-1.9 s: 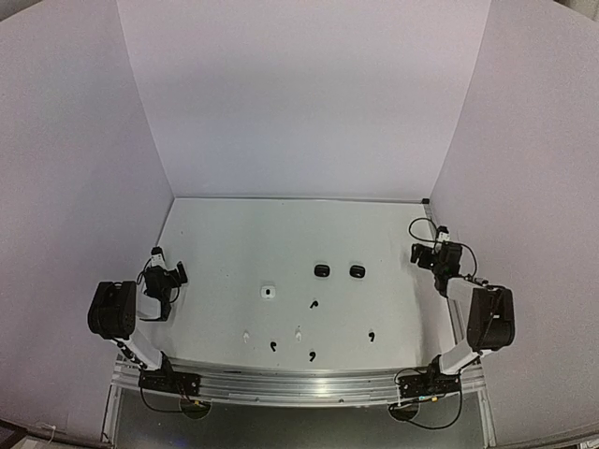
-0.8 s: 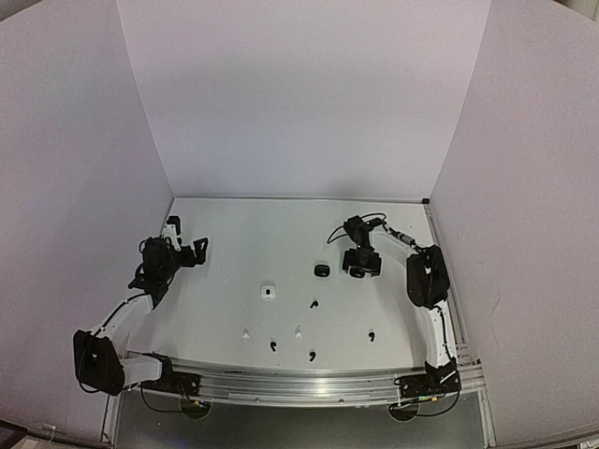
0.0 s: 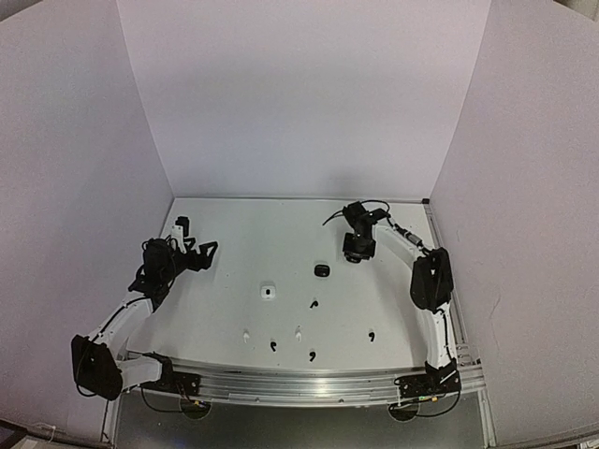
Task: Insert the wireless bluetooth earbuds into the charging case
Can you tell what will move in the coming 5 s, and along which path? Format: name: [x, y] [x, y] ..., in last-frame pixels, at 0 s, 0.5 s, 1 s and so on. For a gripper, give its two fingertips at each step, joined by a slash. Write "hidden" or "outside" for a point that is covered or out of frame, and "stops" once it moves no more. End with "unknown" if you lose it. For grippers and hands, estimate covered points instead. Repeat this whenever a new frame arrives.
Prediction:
black charging case: [354, 257] [303, 215] [260, 214] [248, 214] [247, 223] [250, 237] [250, 241] [251, 242] [255, 246] [257, 263] [252, 272]
left gripper: [217, 242]/[195, 239] [237, 234]/[221, 223] [247, 221]/[239, 210] [249, 217]/[246, 210] [252, 228]/[248, 221] [255, 243]/[252, 235] [256, 248]/[253, 238] [257, 250]/[253, 239] [256, 257]/[253, 242] [247, 274]/[252, 250] [244, 278]/[252, 257]
right gripper: [345, 255]/[362, 257] [298, 215]/[309, 210] [258, 219]/[262, 207] [248, 222]/[254, 204] [254, 227]/[268, 207] [259, 240]/[266, 222] [249, 244]/[253, 231] [248, 245]/[251, 233] [252, 248]/[253, 238] [254, 265]/[254, 257] [249, 277]/[248, 268]

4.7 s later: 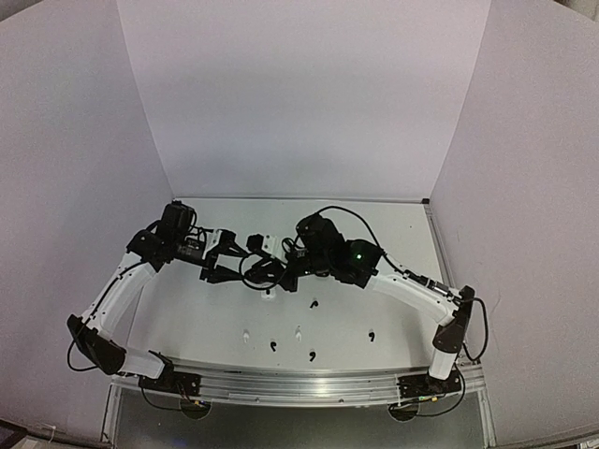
black charging case: [254, 274] [251, 271] [249, 268] [245, 267] [243, 268] [245, 268] [249, 270] [251, 269] [252, 267] stops
left gripper: [243, 278]/[251, 255] [245, 279]/[252, 257] [246, 279]/[253, 259] [248, 278]/[252, 262] [248, 276]/[250, 265] [249, 276]/[251, 267] [250, 277]/[253, 268] [252, 277]/[255, 270] [254, 277]/[257, 270] stops
right gripper: [250, 279]/[250, 270] [248, 276]/[248, 267] [246, 273]/[245, 264] [242, 271]/[241, 263] [240, 271]/[240, 263] [242, 270]/[243, 261] [245, 268]/[249, 258] [249, 265]/[257, 252] [252, 261]/[261, 246] [253, 260]/[261, 245] [256, 258]/[267, 240]

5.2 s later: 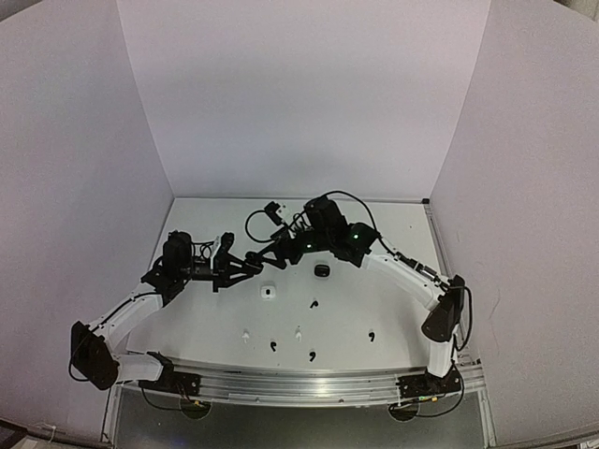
black charging case: [254, 263] [250, 265] [249, 266] [248, 268] [249, 269] [249, 269] [247, 266] [244, 263] [241, 260] stops
black earbud: [372, 336] [372, 336] [372, 336] [371, 336] [370, 336] [359, 328] [306, 290] [262, 262] [242, 261] [243, 256] [241, 256]
left gripper: [256, 274]/[257, 268] [253, 276]/[255, 269] [252, 278]/[253, 271] [251, 280]/[253, 272] [251, 281]/[253, 273] [251, 281]/[253, 273] [250, 277]/[251, 269] [249, 274]/[248, 266] [247, 270]/[245, 263] stops
right gripper: [256, 256]/[271, 237] [346, 300]/[367, 299] [359, 322]/[379, 322] [365, 334]/[379, 334] [366, 335]/[373, 335] [355, 327]/[362, 327] [303, 290]/[307, 287] [260, 261]/[262, 257] [241, 259]/[242, 254] [241, 254]/[243, 250] [240, 254]/[241, 250]

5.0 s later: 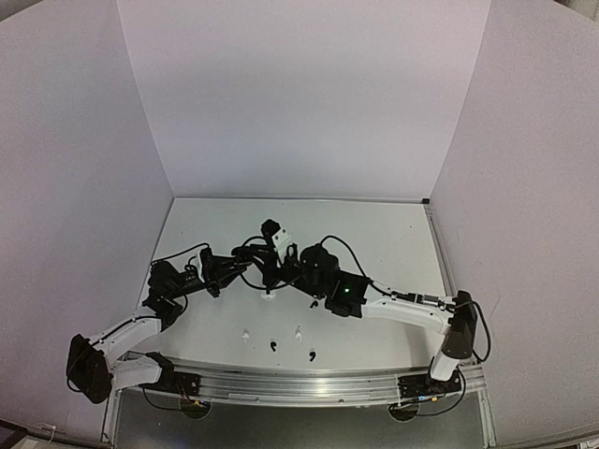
right gripper: [240, 254]/[241, 250] [240, 253]/[241, 248] [240, 248]/[241, 245] [240, 247]/[242, 243] [238, 250]/[244, 243] [267, 242]/[275, 238] [303, 231]/[314, 231] [305, 268]/[321, 269] [306, 297]/[324, 299] [308, 303]/[321, 304] [311, 305]/[319, 305]

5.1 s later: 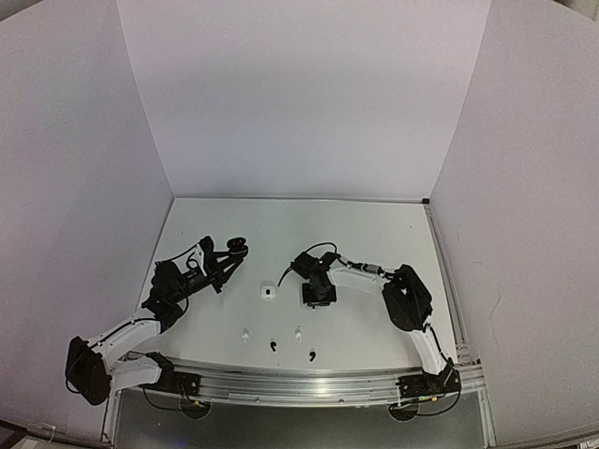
black charging case: [238, 248] [238, 248] [237, 248] [234, 245] [233, 244] [230, 241] [227, 238] [223, 236] [219, 234] stops
black earbud: [314, 304] [314, 304] [315, 304] [316, 304] [316, 304] [297, 284] [266, 251] [235, 222] [216, 231] stops
left gripper: [244, 258]/[241, 251] [244, 258]/[241, 251] [243, 258]/[241, 251] [241, 255]/[238, 248] [240, 253]/[236, 247] [238, 251]/[233, 244] [235, 248]/[229, 241] [232, 245]/[224, 238] [225, 244]/[218, 237] stops
right gripper: [312, 305]/[318, 305] [312, 303]/[318, 303] [312, 302]/[318, 302] [313, 302]/[318, 302] [313, 303]/[319, 303] [295, 283]/[300, 282] [264, 249]/[268, 247] [233, 219]/[236, 215] [214, 229]/[217, 225] stops

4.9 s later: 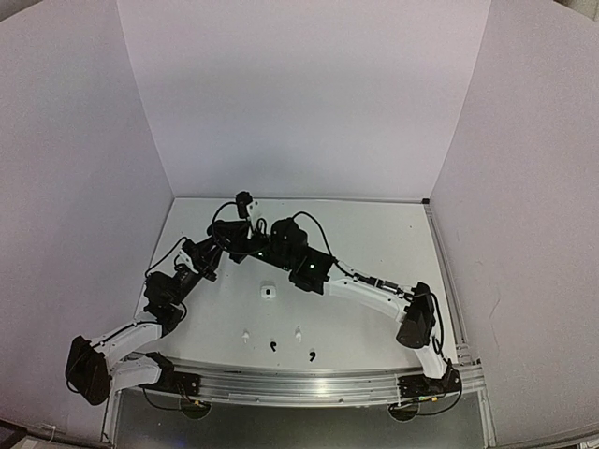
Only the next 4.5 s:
black charging case: [218, 233] [218, 232] [218, 232] [220, 234] [223, 236] [233, 245] [244, 256] [248, 263] [242, 255] [243, 253]
left gripper: [225, 243]/[217, 236] [225, 243]/[217, 235] [225, 243]/[218, 235] [226, 244]/[219, 236] [229, 247]/[222, 239] [237, 255]/[232, 247] [247, 265]/[243, 258] [252, 271]/[248, 264] [247, 264]/[244, 255] [248, 262]/[245, 253]
right gripper: [212, 229]/[215, 224] [212, 232]/[215, 227] [212, 235]/[216, 228] [211, 236]/[218, 227] [211, 232]/[218, 223] [213, 229]/[221, 220] [223, 241]/[231, 232] [238, 260]/[246, 252] [259, 242]/[274, 230] [247, 254]/[255, 243]

